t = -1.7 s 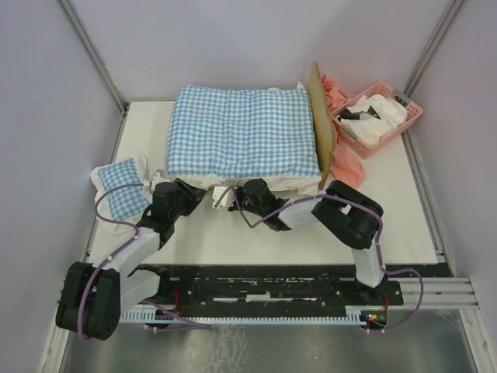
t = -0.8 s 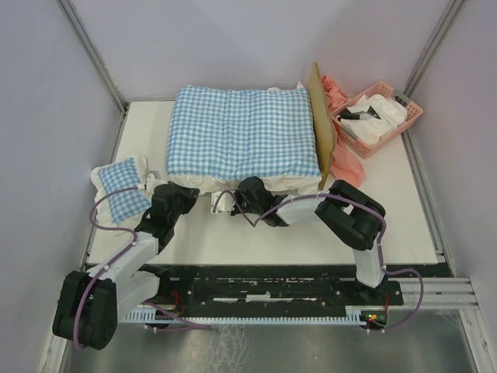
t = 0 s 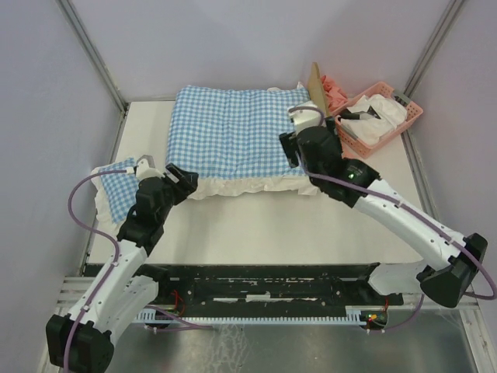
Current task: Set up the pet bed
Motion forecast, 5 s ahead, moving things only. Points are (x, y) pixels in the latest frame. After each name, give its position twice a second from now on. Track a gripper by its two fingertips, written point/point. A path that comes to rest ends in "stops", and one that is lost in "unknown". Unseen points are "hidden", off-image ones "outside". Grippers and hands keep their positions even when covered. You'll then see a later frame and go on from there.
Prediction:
blue gingham mattress: (242, 140) (235, 142) (229, 144) (225, 146) (229, 146) (229, 146) (218, 146) (215, 146) stops
wooden pet bed frame: (252, 137) (243, 139) (235, 142) (231, 143) (238, 142) (238, 142) (225, 144) stops
robot's left gripper: (181, 184)/(196, 174) (202, 186)/(215, 186) (231, 192)/(241, 195) (276, 208)/(288, 216) (278, 195)/(295, 202) (268, 185)/(285, 191) (275, 197)/(287, 204) (270, 203)/(282, 210) (271, 186)/(271, 186) (262, 173)/(262, 173) (256, 166)/(256, 166)
robot's right gripper: (296, 146)/(324, 136) (325, 138)/(339, 134) (300, 157)/(307, 155) (307, 167)/(334, 161) (330, 173)/(358, 173) (302, 174)/(318, 171) (282, 186)/(294, 182) (314, 182)/(336, 180) (305, 202)/(319, 196) (274, 215)/(278, 209) (260, 195)/(267, 187)

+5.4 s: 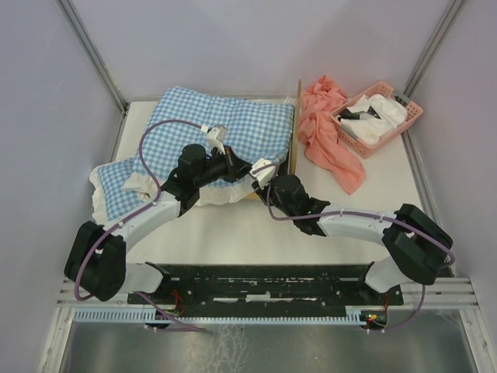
robot's left gripper: (254, 166)/(254, 166) (253, 170)/(253, 170) (254, 175)/(254, 175) (253, 177)/(253, 177) (253, 178)/(253, 178) (253, 179)/(253, 179) (253, 179)/(253, 179) (252, 181)/(252, 181) stops
robot's right gripper: (256, 186)/(262, 181) (266, 185)/(266, 185) (253, 213)/(256, 211) (257, 221)/(266, 214) (249, 218)/(258, 212) (248, 204)/(261, 200) (253, 202)/(268, 198) (265, 197)/(265, 197) (268, 208)/(268, 208) (256, 204)/(263, 201) (255, 198)/(264, 195)

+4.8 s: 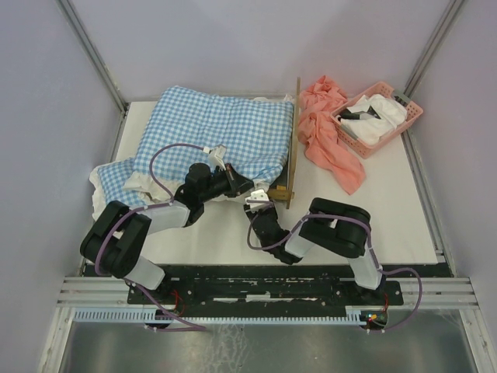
robot's left gripper: (255, 183)/(255, 183) (256, 183)/(256, 183) (256, 181)/(256, 181) (251, 181)/(253, 181) (253, 213)/(256, 213) (263, 208)/(267, 209) (265, 206)/(270, 207) (267, 206)/(268, 207) (254, 209)/(254, 209) (265, 210)/(272, 213) (266, 206)/(272, 208)
robot's right gripper: (253, 200)/(264, 197) (264, 192)/(264, 192) (266, 200)/(266, 200) (265, 205)/(265, 205) (262, 211)/(262, 211) (264, 211)/(264, 211) (264, 211)/(264, 211) (263, 212)/(263, 212) (270, 209)/(270, 209) stops

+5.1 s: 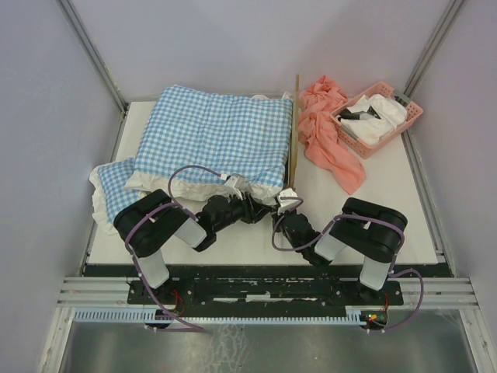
robot's left gripper: (265, 205)/(271, 207) (264, 200)/(270, 201) (268, 202)/(273, 203) (273, 201)/(274, 201) (265, 201)/(265, 201) (270, 203)/(277, 207) (272, 197)/(278, 200) (270, 197)/(276, 199) (272, 197)/(272, 197) (270, 199)/(270, 199) (256, 196)/(256, 196)
robot's right gripper: (270, 208)/(270, 208) (270, 212)/(270, 212) (270, 211)/(270, 211) (270, 212)/(270, 212) (271, 212)/(271, 212) (271, 212)/(271, 212) (270, 212)/(270, 212) (270, 212)/(270, 212) (271, 212)/(271, 212) (272, 211)/(272, 211) (281, 209)/(281, 209)

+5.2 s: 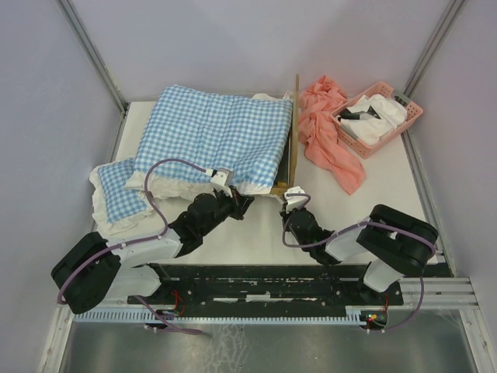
robot's left gripper: (253, 197)/(253, 197) (254, 194)/(254, 194) (249, 188)/(249, 188) (243, 190)/(250, 192) (262, 213)/(269, 219) (266, 209)/(276, 215) (266, 204)/(266, 204) (252, 207)/(258, 208) (259, 210)/(264, 210) (267, 214)/(269, 214) (270, 209)/(274, 209)
robot's right gripper: (283, 208)/(283, 208) (288, 202)/(288, 202) (283, 201)/(283, 201) (279, 202)/(279, 202) (275, 201)/(275, 201) (275, 201)/(275, 201) (276, 207)/(276, 207) (269, 212)/(269, 212) (269, 217)/(269, 217) stops

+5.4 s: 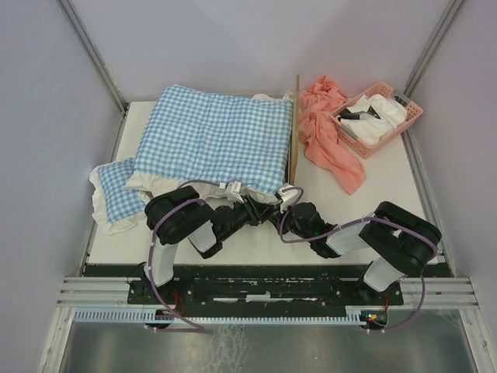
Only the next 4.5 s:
robot's left gripper: (273, 207)/(277, 206) (271, 208)/(275, 208) (274, 210)/(278, 209) (271, 211)/(271, 211) (267, 205)/(267, 205) (268, 198)/(268, 198) stops
robot's right gripper: (268, 217)/(268, 217) (268, 217)/(268, 217) (269, 219)/(269, 219) (272, 218)/(278, 215) (278, 213)/(284, 205) (281, 213)/(279, 205) (271, 208)/(268, 202) (269, 225)/(264, 220) (272, 216)/(264, 211) (273, 221)/(265, 218)

